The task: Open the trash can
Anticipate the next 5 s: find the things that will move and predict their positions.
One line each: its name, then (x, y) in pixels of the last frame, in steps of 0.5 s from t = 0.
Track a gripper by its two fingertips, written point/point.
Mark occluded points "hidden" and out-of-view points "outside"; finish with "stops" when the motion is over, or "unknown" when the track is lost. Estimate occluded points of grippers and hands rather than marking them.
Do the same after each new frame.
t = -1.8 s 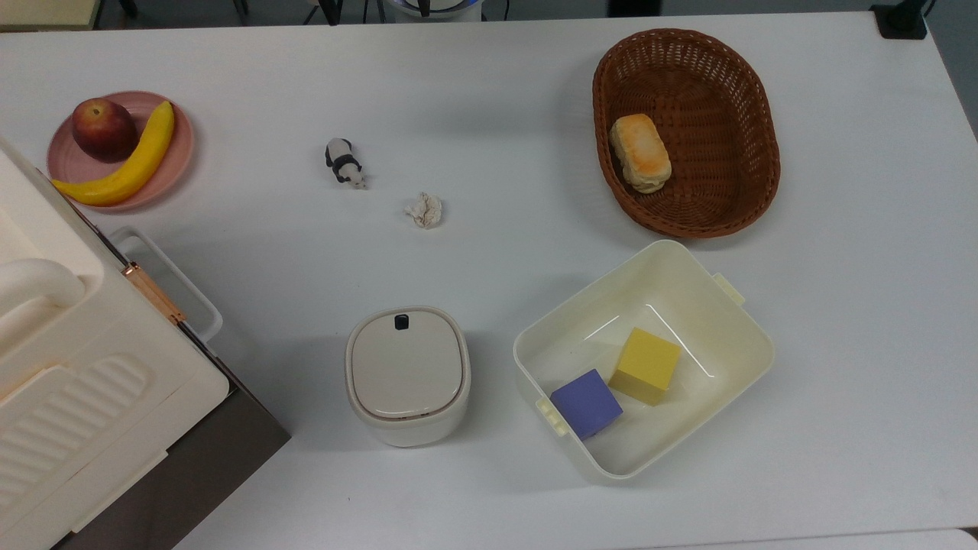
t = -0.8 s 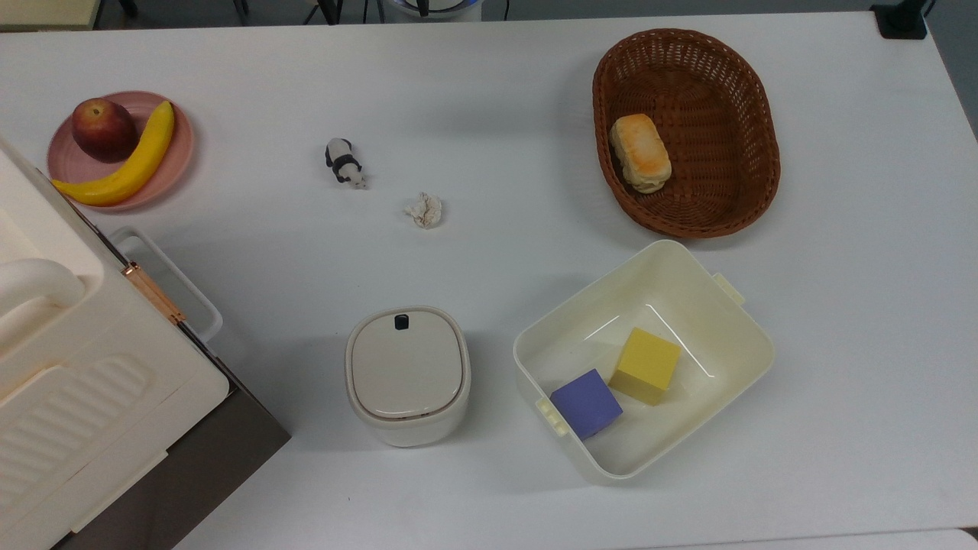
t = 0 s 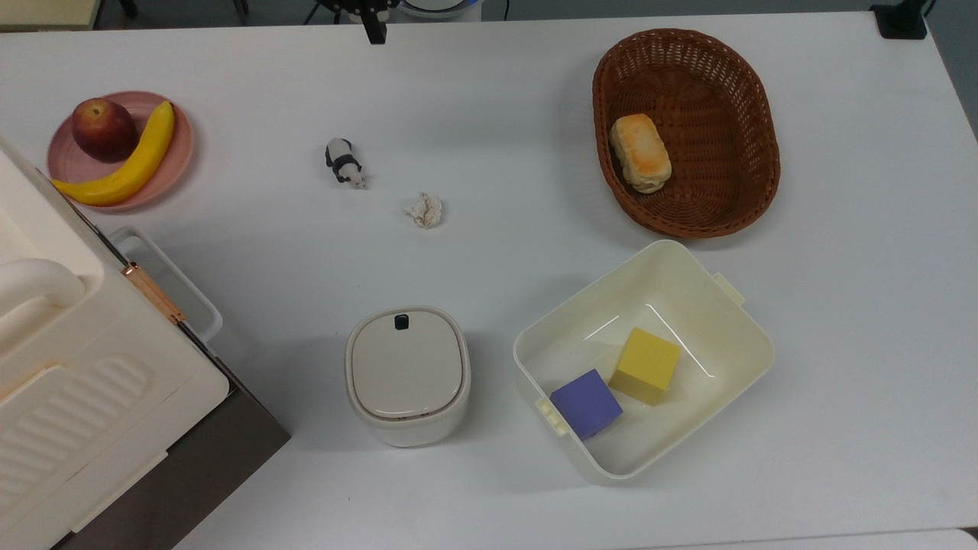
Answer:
gripper: (378, 43)/(384, 43) (384, 156)/(384, 156) (360, 257)/(360, 257) (367, 283)/(367, 283) (383, 295)/(384, 295) (388, 305)/(388, 305) (390, 317)/(391, 317) (389, 326)/(390, 326) (390, 330)/(391, 330) (409, 330)/(410, 330) (416, 333)/(416, 333)

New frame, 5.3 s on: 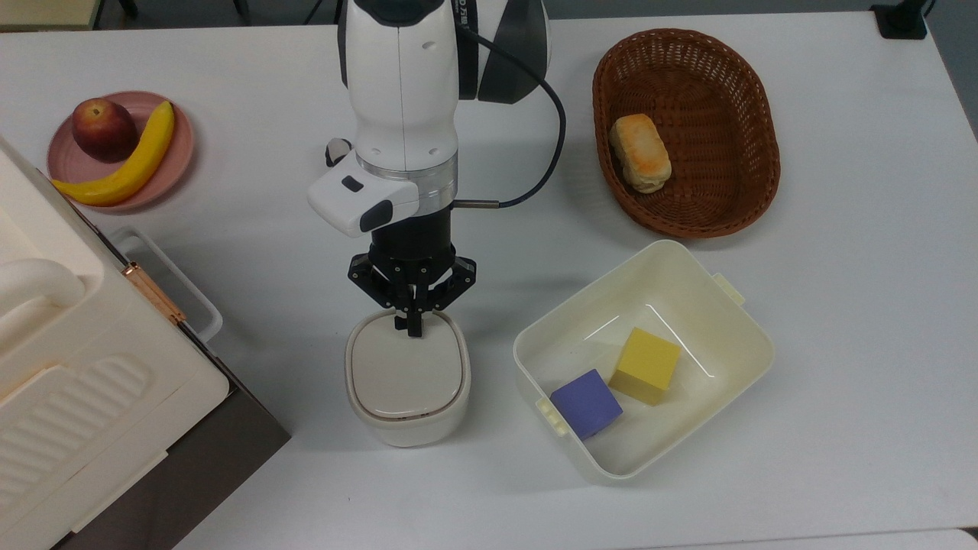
white trash can lid: (406, 364) (406, 364) (406, 364) (406, 364) (406, 364) (406, 364) (406, 364) (405, 372) (403, 385) stops
gripper: (415, 333)/(416, 333) (415, 333)/(415, 333) (412, 332)/(413, 332) (410, 332)/(411, 332) (406, 332)/(407, 332) (405, 332)/(406, 332) (405, 332)/(406, 332) (406, 332)/(407, 332) (389, 242)/(394, 243) (369, 128)/(399, 132) (309, 62)/(395, 75)

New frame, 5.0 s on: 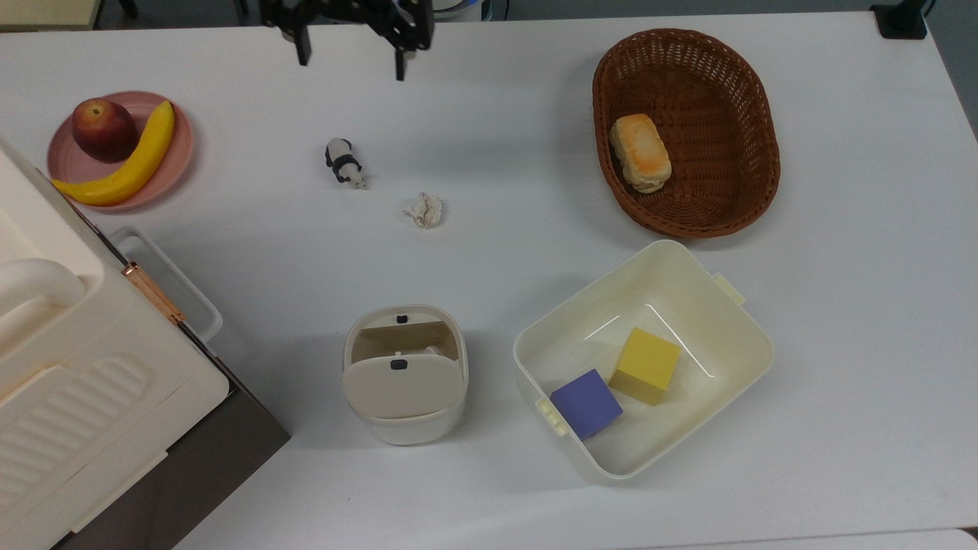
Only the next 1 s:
gripper: (311, 63)/(397, 76) (282, 26)/(367, 36) (292, 30)/(377, 40)

